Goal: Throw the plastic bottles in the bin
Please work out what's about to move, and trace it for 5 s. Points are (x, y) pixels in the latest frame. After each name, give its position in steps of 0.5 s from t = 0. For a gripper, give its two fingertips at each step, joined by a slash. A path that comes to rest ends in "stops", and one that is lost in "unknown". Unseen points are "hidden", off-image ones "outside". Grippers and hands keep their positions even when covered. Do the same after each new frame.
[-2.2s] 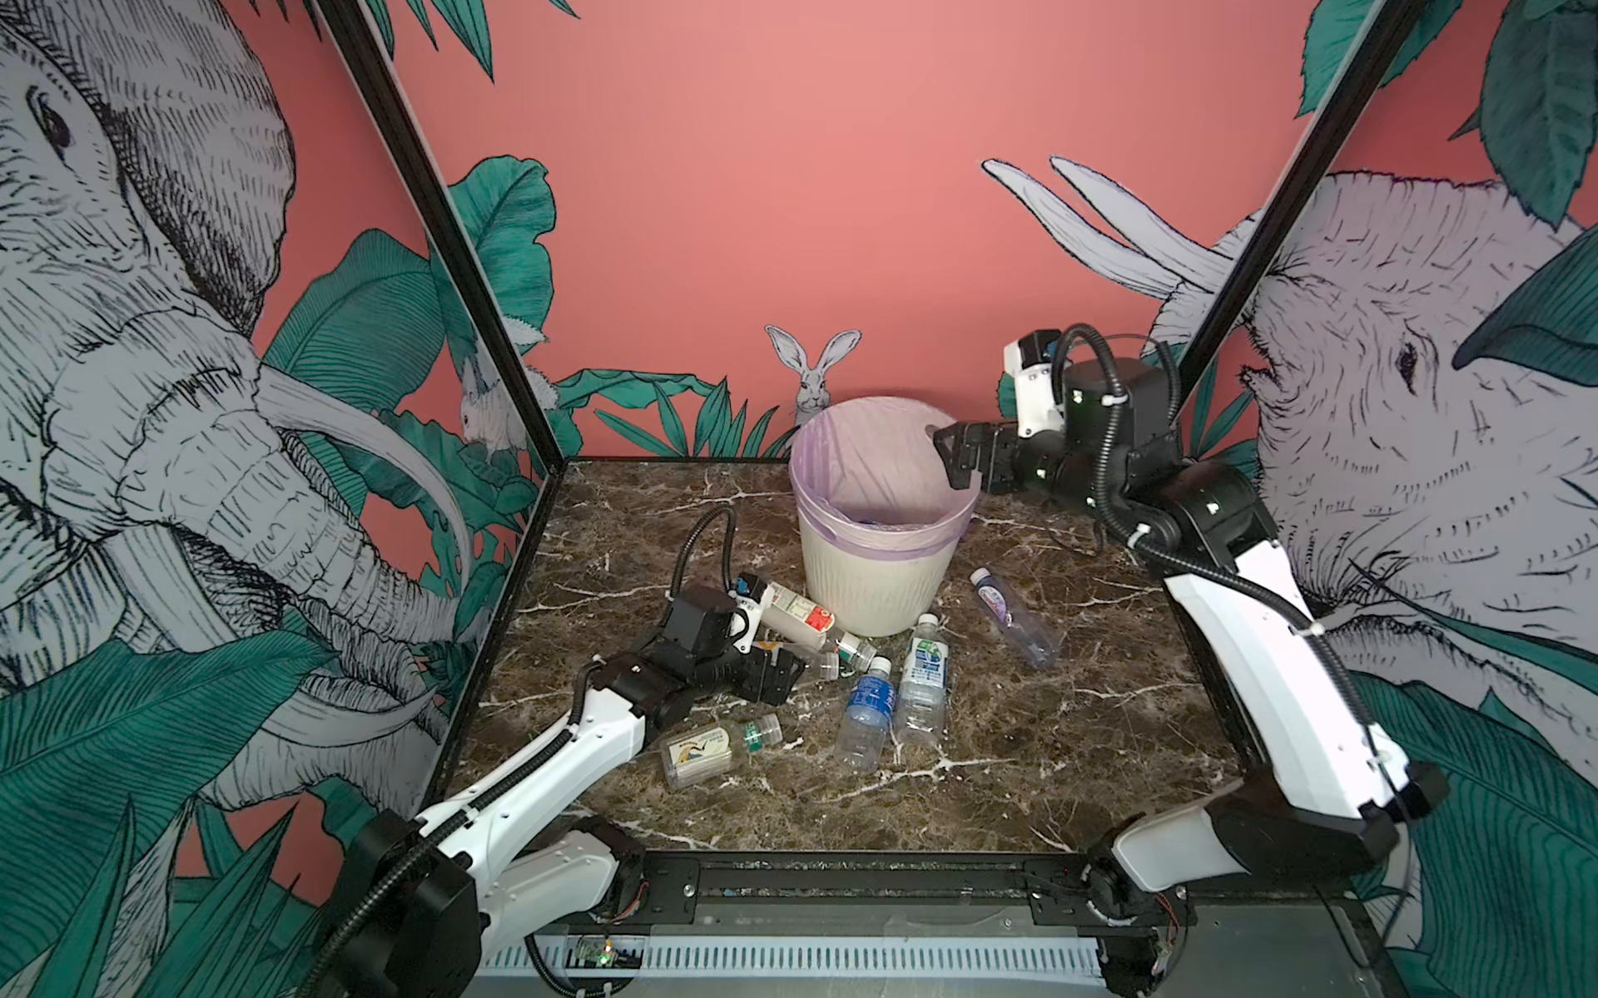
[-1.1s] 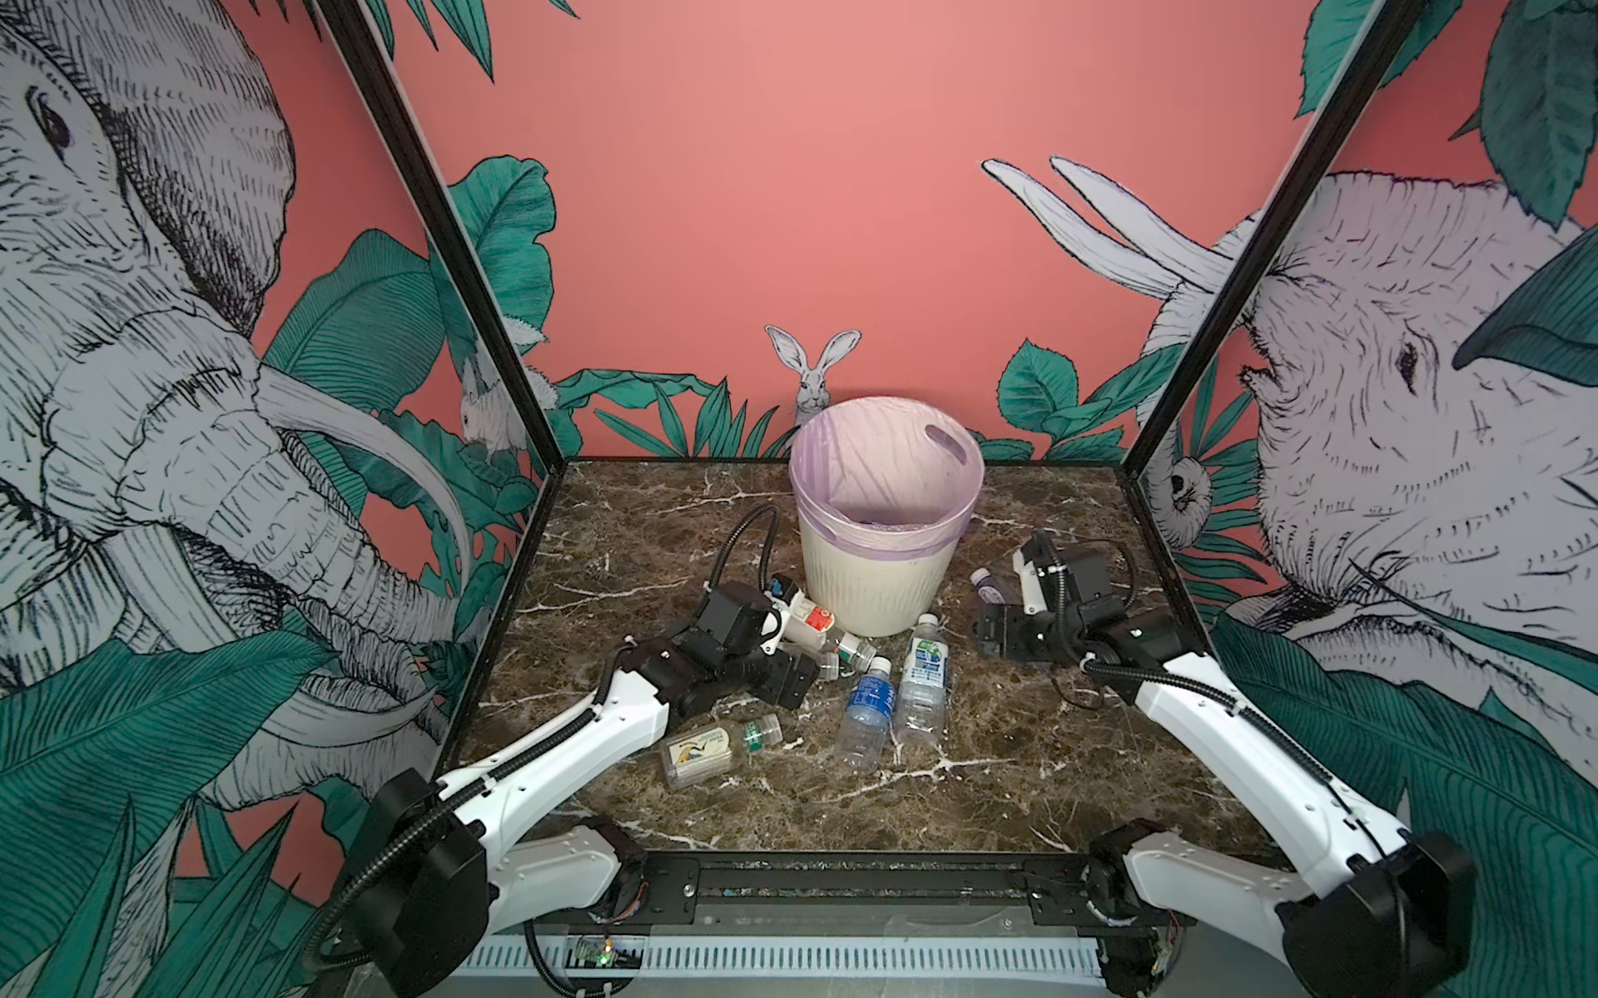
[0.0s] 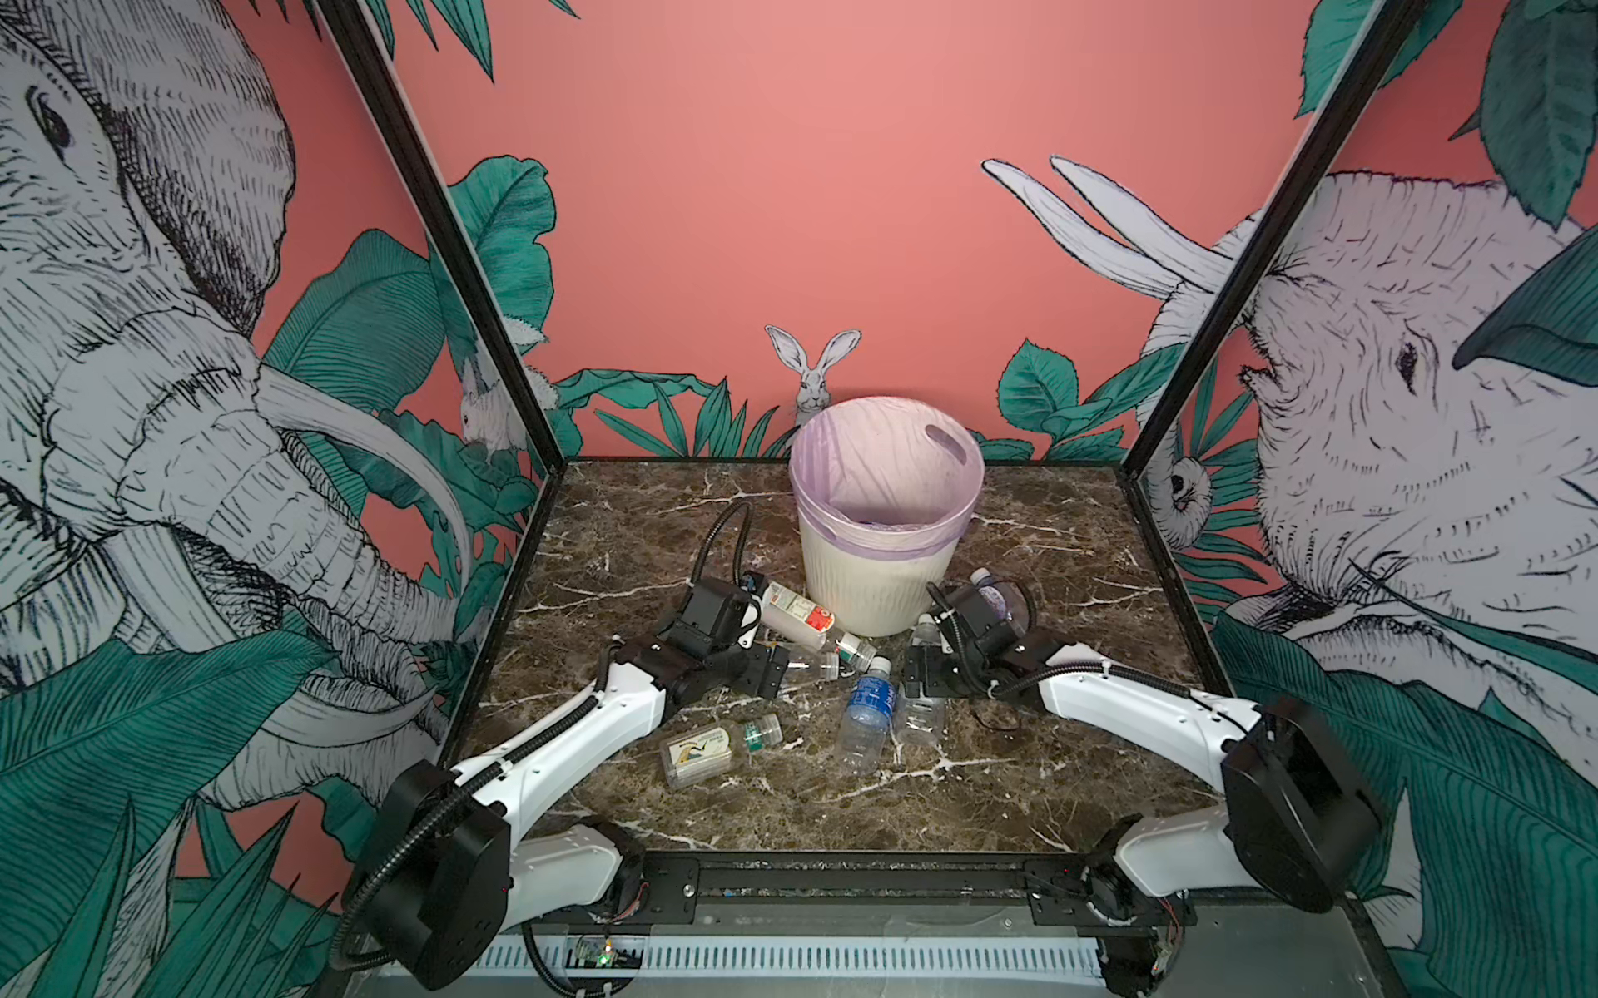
clear bottle with white-green label: (921, 681) (934, 684) (936, 684) (940, 686) (963, 687) (985, 677) (1019, 630) (939, 407) (869, 461) (846, 490) (844, 492)
robot's right gripper: (902, 674)/(954, 678) (914, 687)/(966, 686) (914, 692)/(961, 685) (919, 697)/(954, 690) (939, 693)/(975, 687) (960, 689)/(995, 682) (988, 647)/(1025, 638) (912, 429)/(966, 419) (911, 418)/(987, 408) (949, 533)/(1020, 522) (957, 618)/(1023, 606)

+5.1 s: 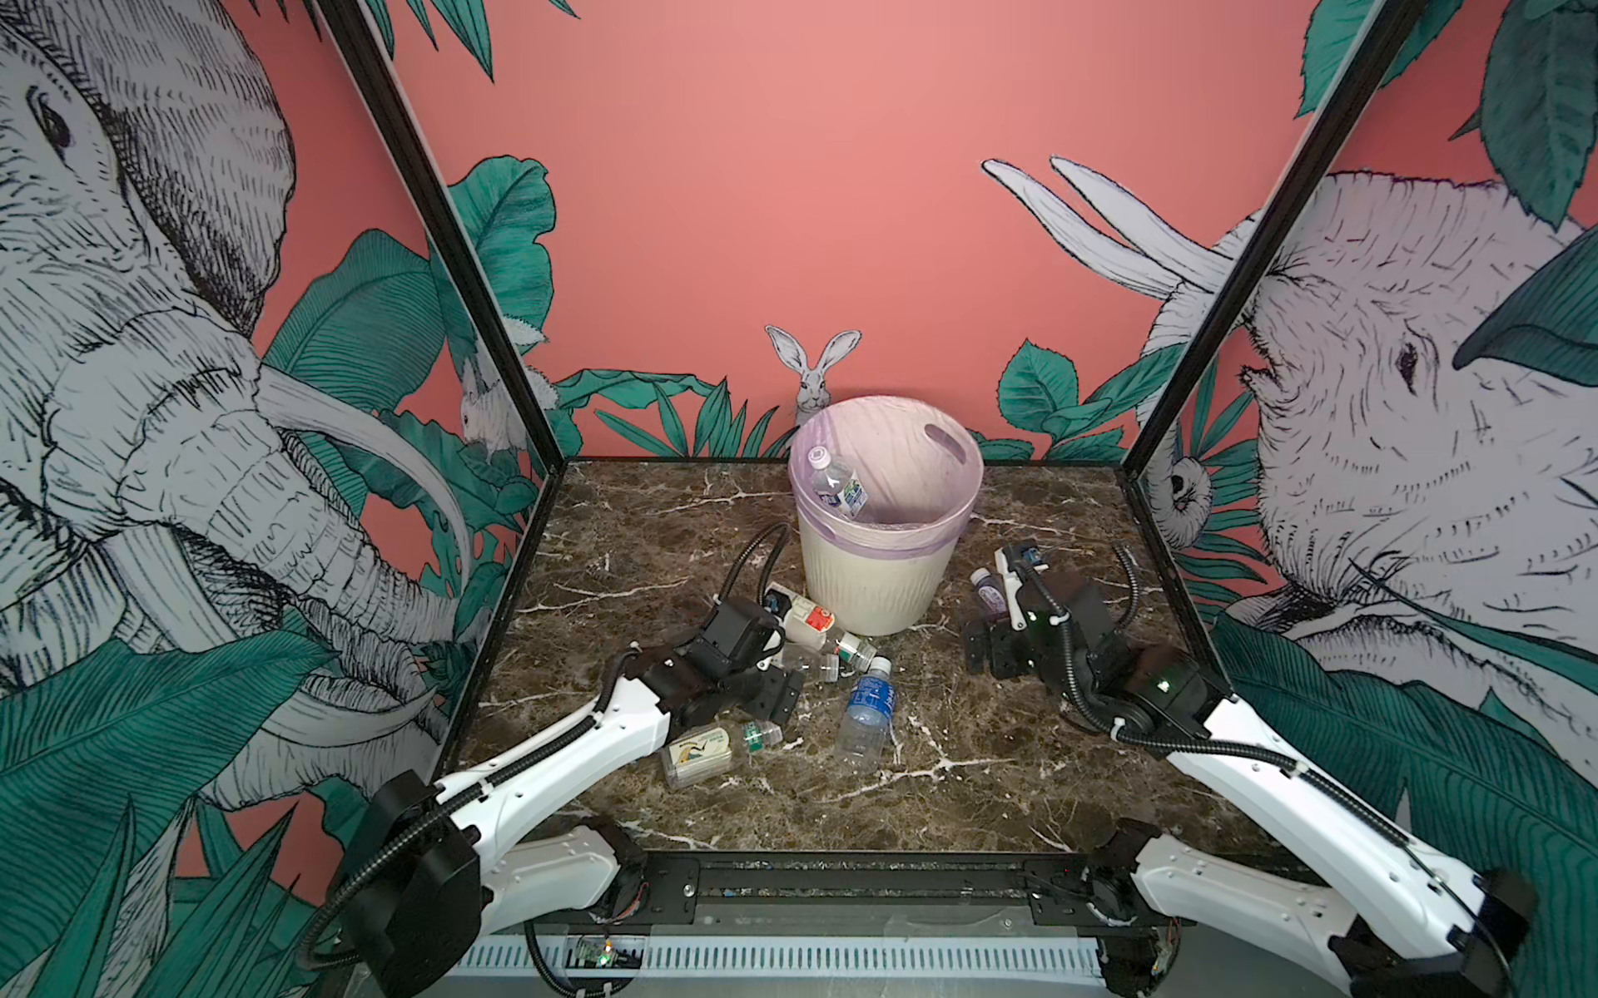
beige-label bottle with green neck band: (719, 751) (719, 751) (722, 755) (723, 757) (728, 754) (731, 744) (732, 727) (732, 702) (734, 636) (839, 414) (880, 499)
robot's left gripper: (745, 663)/(797, 688) (702, 716)/(761, 731) (698, 732)/(760, 747) (700, 749)/(755, 762) (707, 760)/(752, 770) (715, 758)/(748, 764) (722, 744)/(754, 752) (730, 713)/(760, 723) (722, 640)/(756, 653) (814, 413)/(860, 434) (792, 399)/(856, 424)
robot's right gripper: (958, 624)/(1024, 612) (960, 649)/(1024, 637) (954, 649)/(1018, 638) (952, 651)/(1016, 640) (955, 665)/(1018, 655) (975, 676)/(1039, 670) (985, 679)/(1048, 674) (984, 678)/(1045, 673) (982, 671)/(1043, 666) (982, 654)/(1043, 648) (993, 639)/(1058, 635)

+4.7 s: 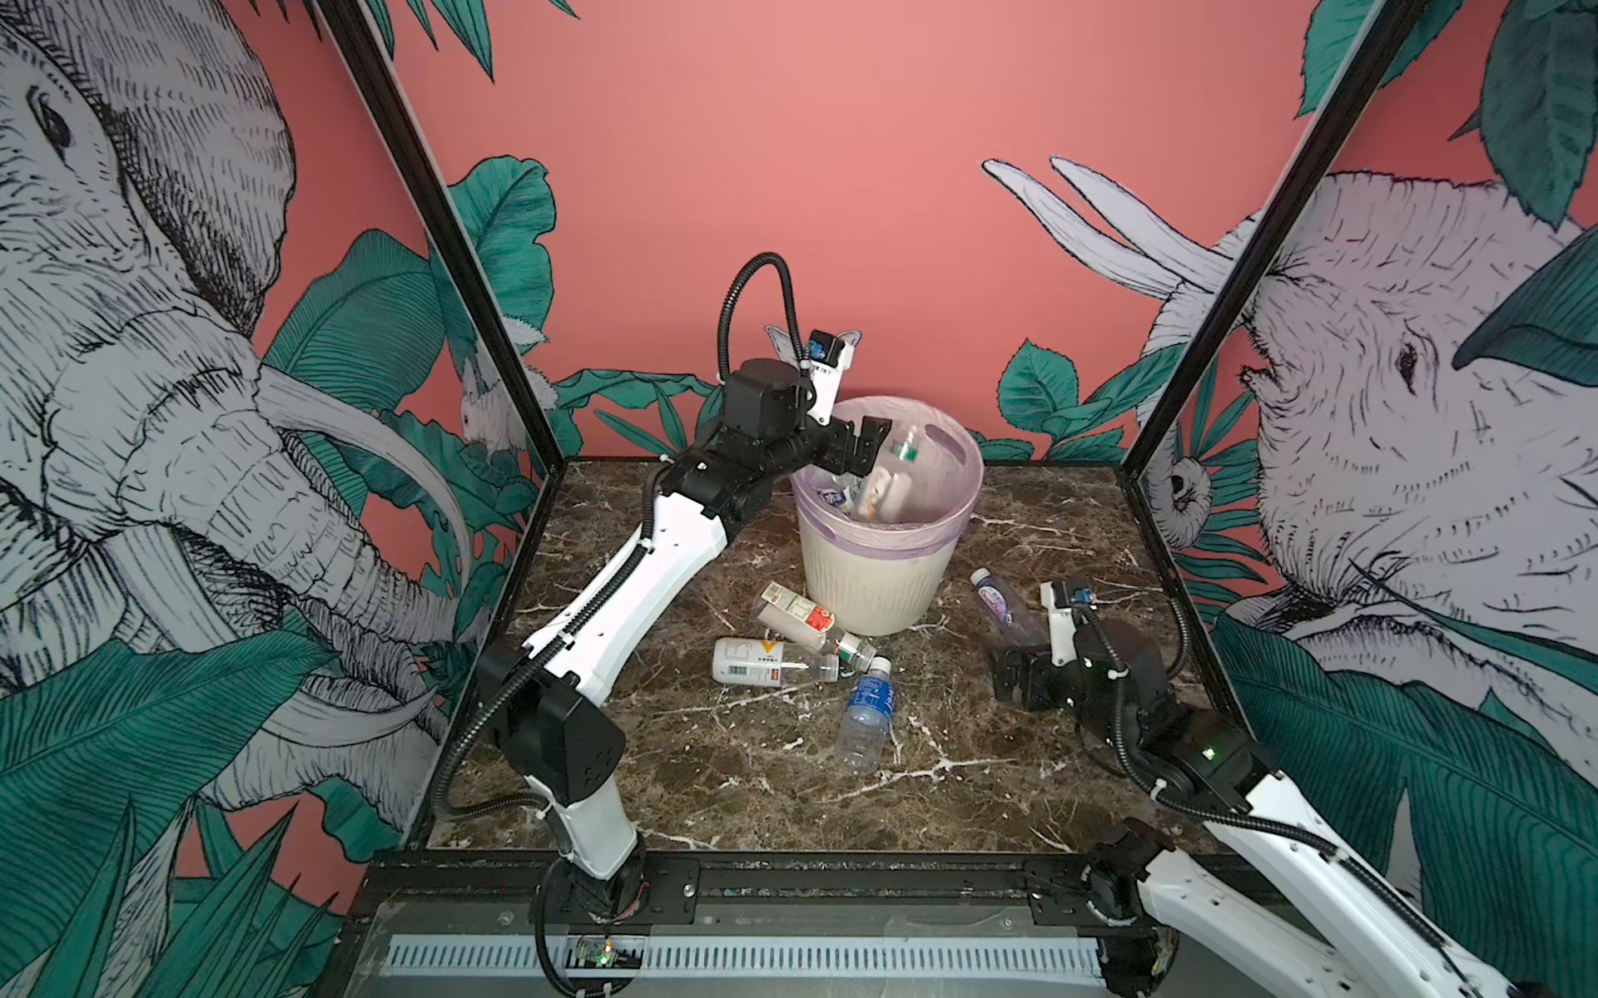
beige-label bottle with green neck band: (889, 482) (871, 514) stops
clear bottle with purple label: (1016, 621) (1016, 621) (1016, 621) (1016, 621) (1016, 621) (1016, 621) (1008, 623) (996, 626) (1000, 636) (1014, 647) (1036, 659)
robot's left gripper: (826, 399)/(886, 422) (764, 404)/(831, 433) (750, 489)/(813, 518) (748, 559)/(806, 583) (755, 614)/(810, 639) (769, 661)/(822, 687) (774, 678)/(826, 702) (778, 683)/(830, 708) stops
robot's right gripper: (987, 645)/(1051, 640) (992, 634)/(1058, 632) (998, 625)/(1062, 630) (994, 612)/(1053, 623) (986, 591)/(1041, 600) (980, 606)/(1032, 612) (970, 611)/(1016, 613) (966, 622)/(999, 621) (977, 630)/(998, 629) (992, 641)/(1013, 641) (1012, 650)/(1033, 650)

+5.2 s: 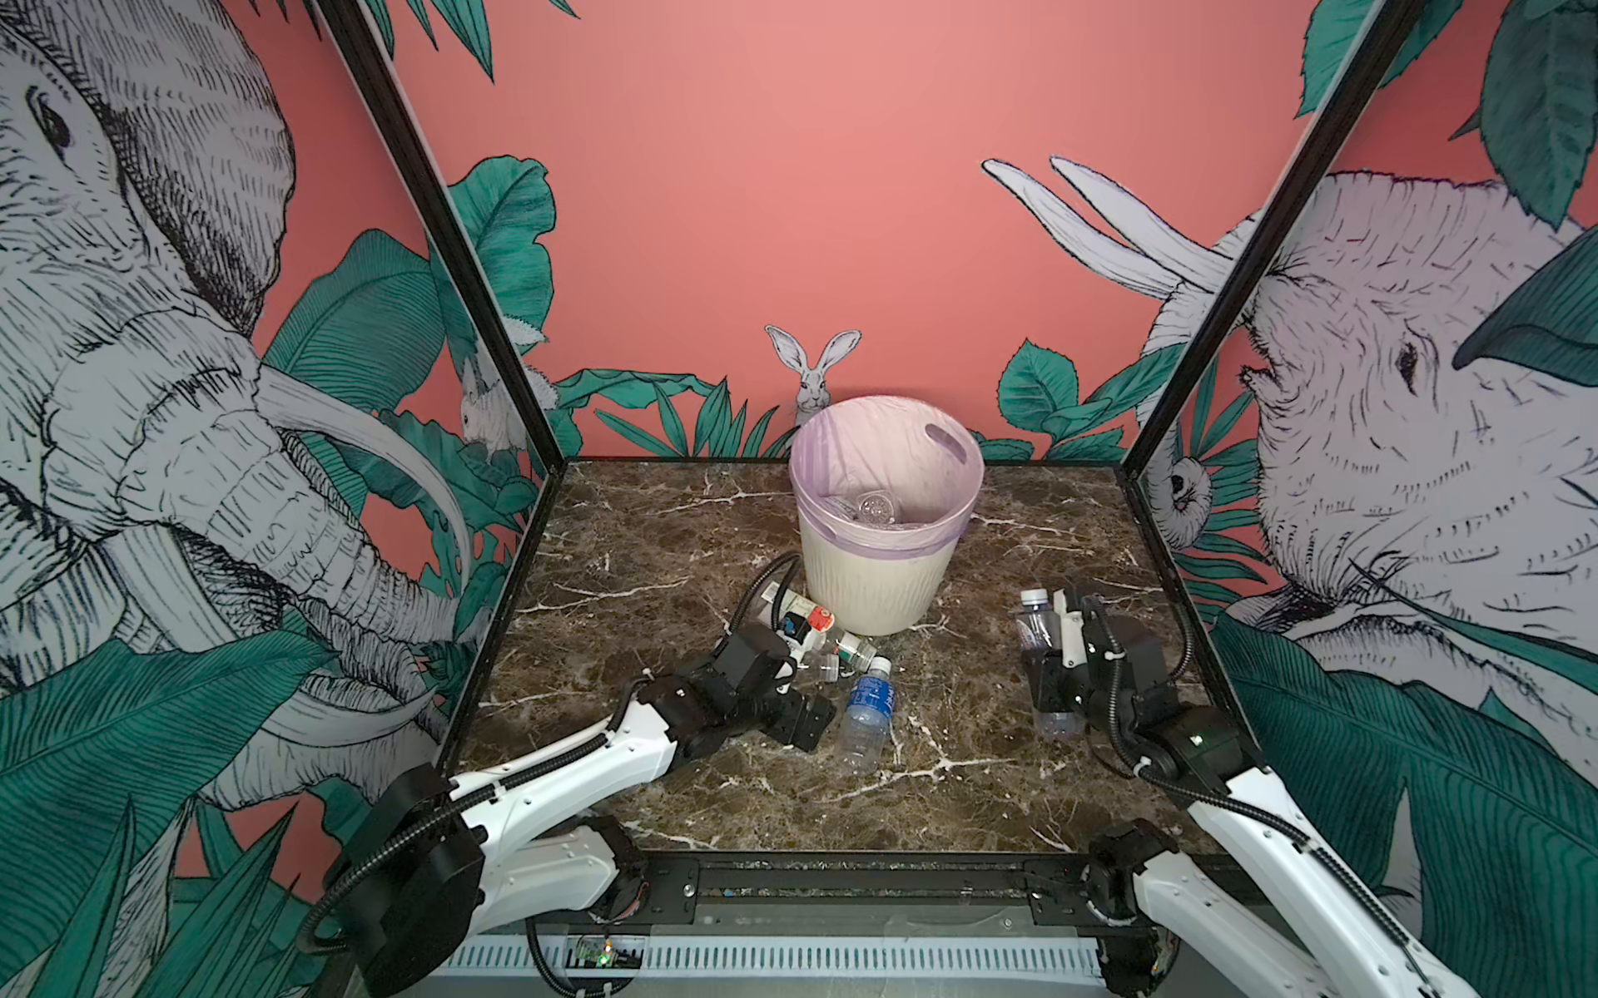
clear bottle with purple label: (1049, 666) (1076, 619) (937, 434) (899, 484) (879, 506) stops
robot's left gripper: (781, 687)/(834, 713) (784, 682)/(837, 709) (784, 682)/(837, 709) (785, 681)/(838, 708) (801, 689)/(853, 720) (824, 708)/(874, 743) (833, 695)/(884, 730) (830, 694)/(881, 729) (832, 687)/(884, 722) (827, 693)/(876, 725) (825, 709)/(865, 737)
robot's right gripper: (1023, 656)/(1045, 656) (1044, 607)/(1067, 606) (914, 379)/(969, 378) (928, 420)/(997, 413) (957, 516)/(1024, 516) (984, 586)/(1045, 605) (949, 583)/(1005, 602) (938, 578)/(989, 597) (963, 632)/(1021, 644) (984, 696)/(1045, 703) (983, 711)/(1043, 715)

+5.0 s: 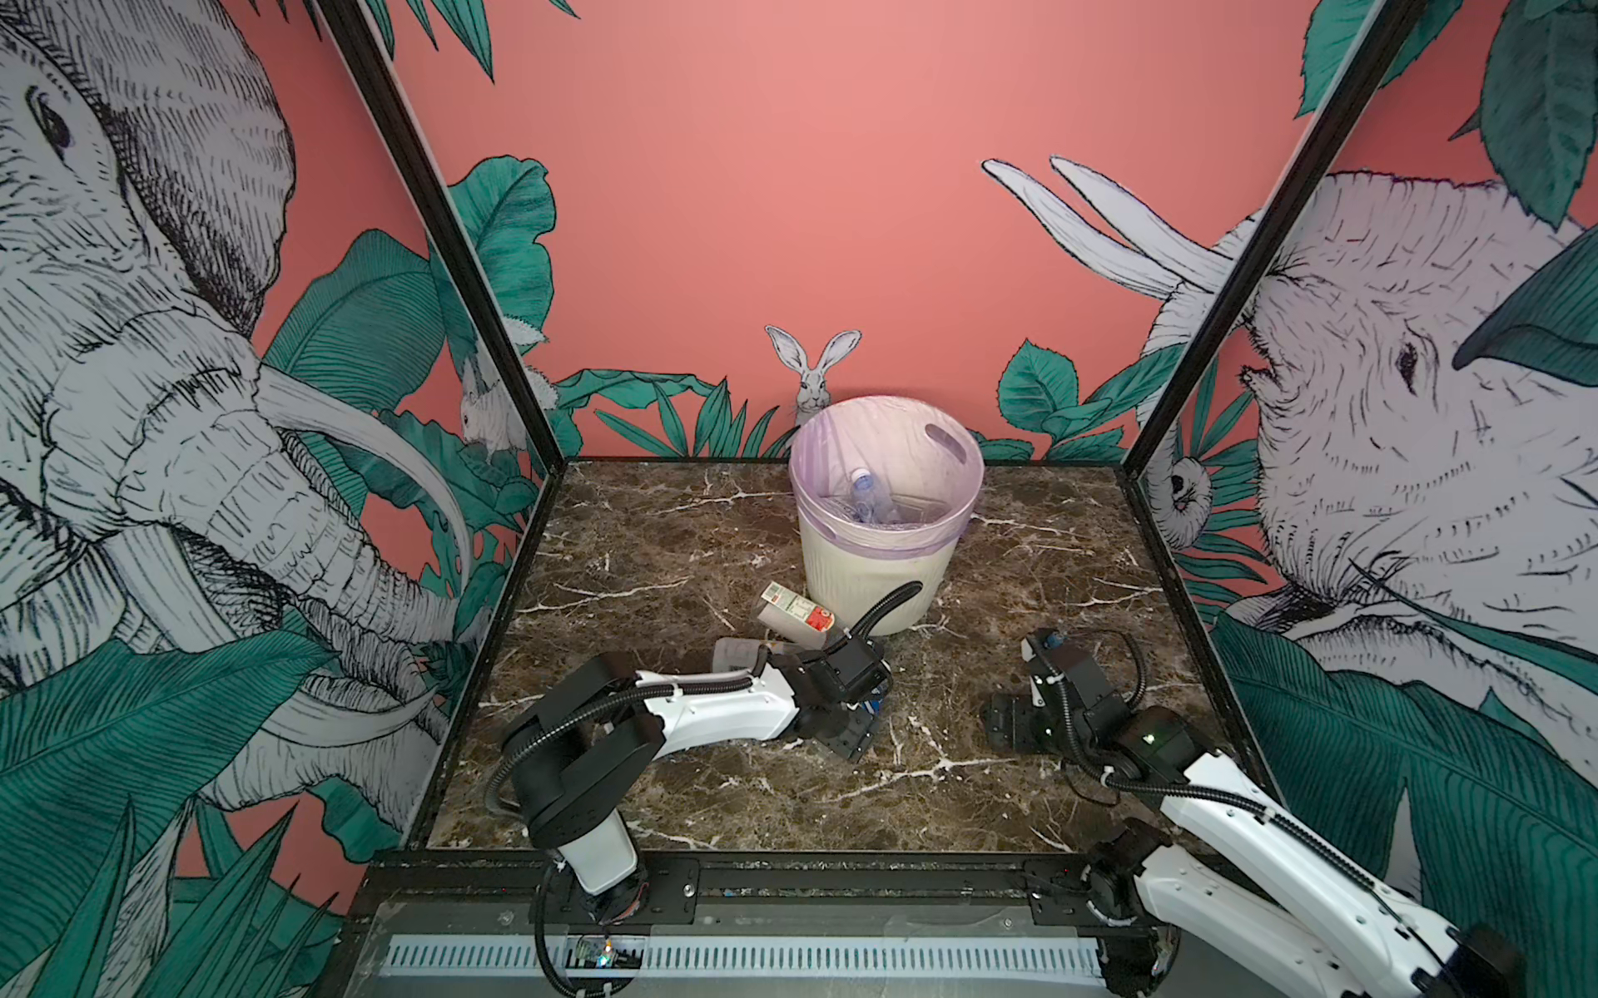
clear bottle with blue label: (854, 714) (849, 714) (822, 716) (791, 706) (790, 601) (809, 493) (896, 489) stops
robot's left gripper: (825, 711)/(864, 738) (830, 721)/(853, 738) (802, 720)/(827, 738) (777, 707)/(803, 724) (750, 663)/(779, 679) (813, 434)/(857, 456) (807, 378)/(873, 405) (751, 495)/(814, 527) (734, 576)/(792, 606) (706, 613)/(765, 626) (688, 627)/(746, 626)
robot's right gripper: (983, 711)/(1042, 715) (985, 715)/(1041, 717) (986, 712)/(1041, 714) (985, 708)/(1040, 709) (984, 707)/(1038, 708) (985, 709)/(1039, 709) (983, 706)/(1041, 707) (982, 707)/(1041, 708) (977, 710)/(1035, 708) (925, 715)/(976, 689) (851, 706)/(894, 656)

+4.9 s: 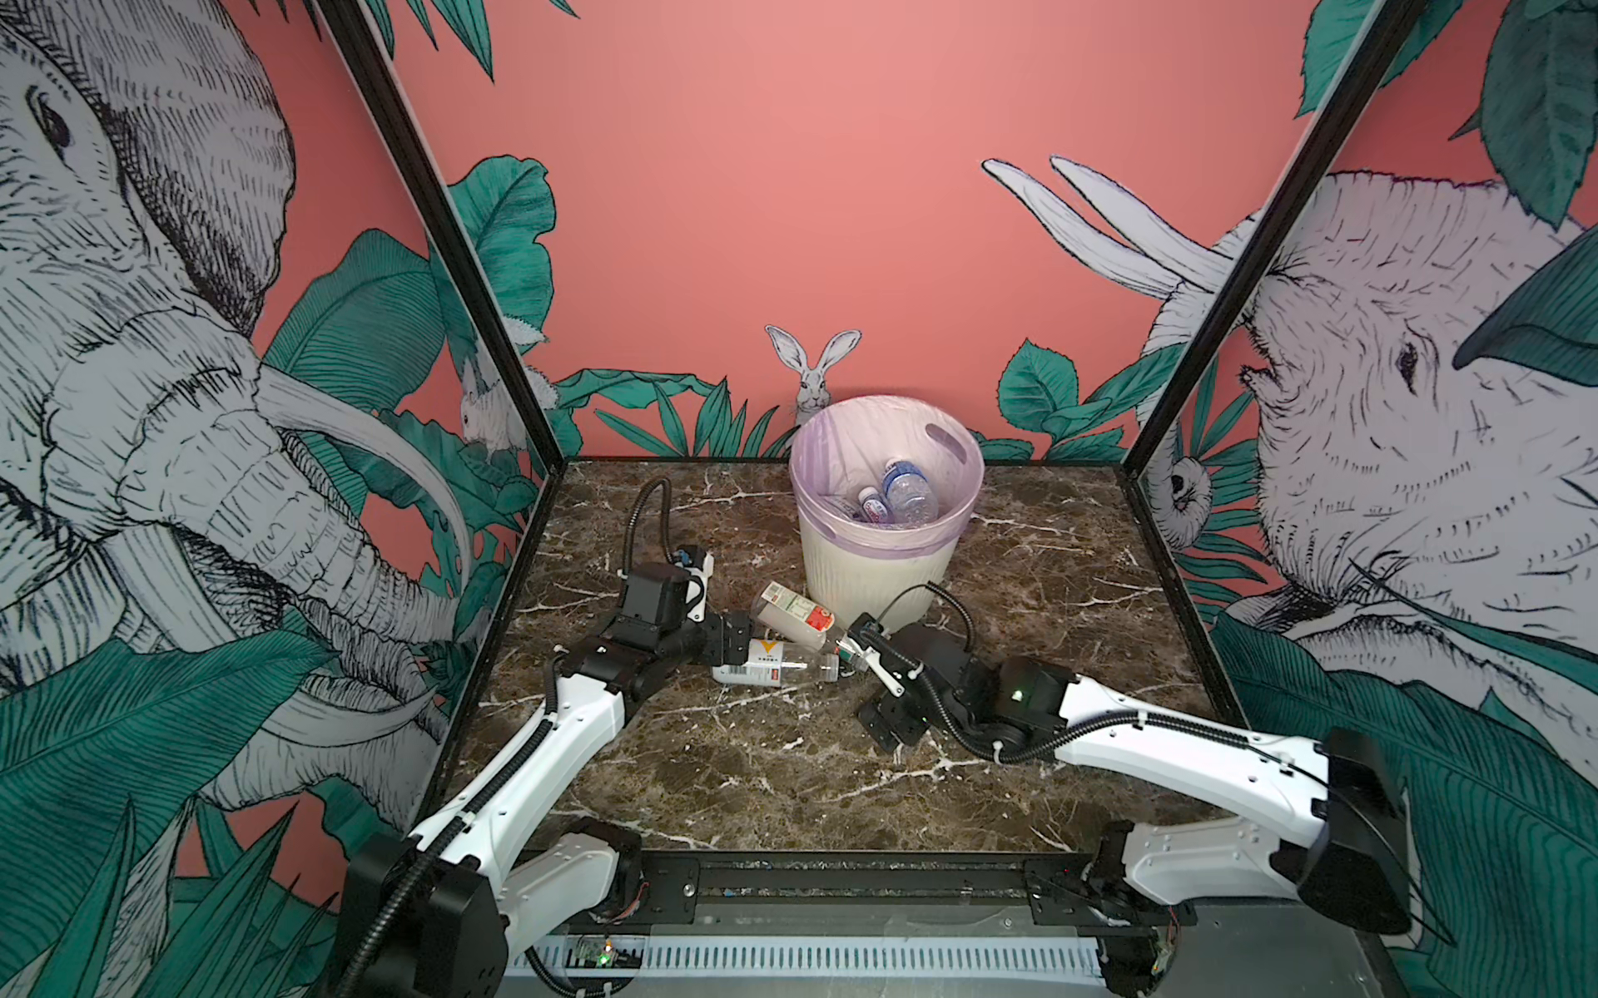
white-label bottle with yellow mark: (769, 664) (769, 664) (769, 664) (769, 664) (767, 667) (767, 673) (769, 680) (785, 691) (810, 698) (840, 706) (871, 711)
robot's left gripper: (693, 623)/(751, 625) (681, 644)/(736, 636) (675, 659)/(729, 649) (668, 670)/(721, 657) (666, 670)/(719, 657) (664, 675)/(718, 662) (665, 681)/(718, 668) (666, 682)/(719, 669) (669, 679)/(721, 668) (694, 670)/(748, 667) (711, 669)/(765, 672)
robot's right gripper: (858, 709)/(903, 661) (820, 693)/(859, 638) (788, 696)/(819, 638) (762, 695)/(790, 637) (754, 690)/(780, 638) (753, 695)/(775, 652) (755, 700)/(773, 667) (778, 716)/(796, 682) (799, 717)/(818, 682) (833, 720)/(854, 685) (871, 730)/(897, 698)

